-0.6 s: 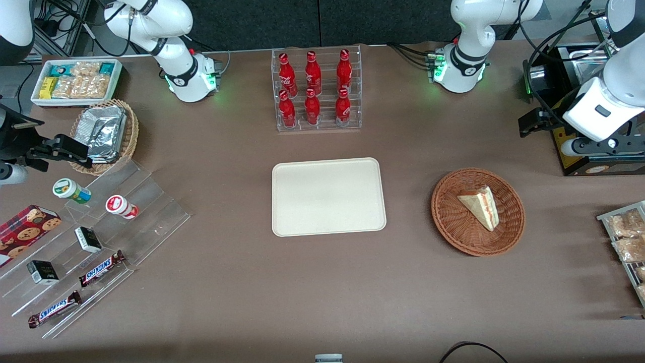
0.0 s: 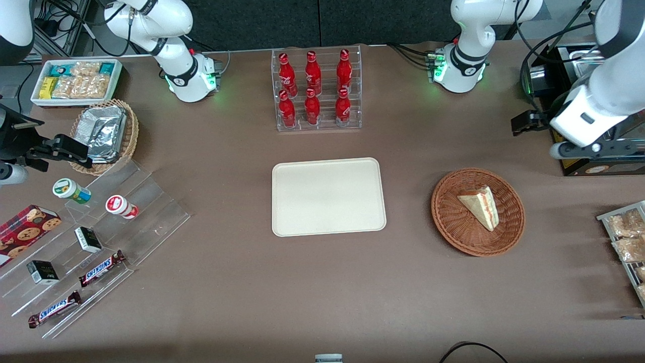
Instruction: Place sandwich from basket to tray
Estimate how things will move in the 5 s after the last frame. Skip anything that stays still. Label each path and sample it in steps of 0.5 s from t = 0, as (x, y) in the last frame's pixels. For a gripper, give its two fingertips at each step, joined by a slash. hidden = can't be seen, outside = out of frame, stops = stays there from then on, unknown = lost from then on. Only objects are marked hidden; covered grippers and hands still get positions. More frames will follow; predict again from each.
triangular sandwich: (482, 207) (482, 207) (482, 207) (482, 207) (482, 207) (482, 207) (482, 207) (482, 206) (446, 202) (384, 195) (351, 194)
gripper: (515, 132)/(555, 130) (494, 158)/(528, 152) (487, 183)/(514, 170) (482, 199)/(505, 183) (475, 206)/(496, 190) (474, 206)/(493, 191) (482, 203)/(489, 196) (485, 200)/(488, 197) (451, 194)/(455, 191) (382, 181)/(386, 180) (337, 183)/(342, 182)

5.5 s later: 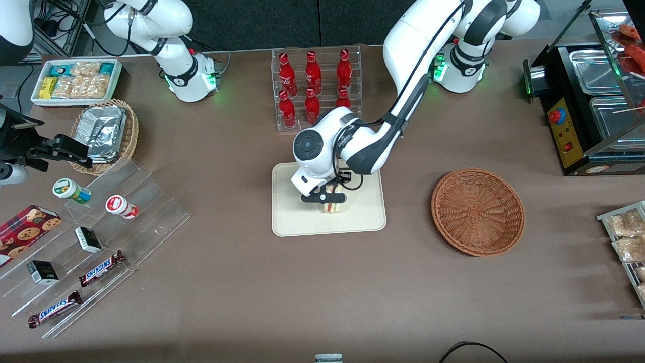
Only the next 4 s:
gripper: (333, 184)/(337, 184) (333, 186)/(337, 186) (333, 187)/(338, 187) (324, 187)/(346, 186) (321, 185)/(349, 182) (366, 198)/(396, 189) (418, 201)/(450, 191) (479, 173)/(515, 166) (510, 134)/(549, 130)

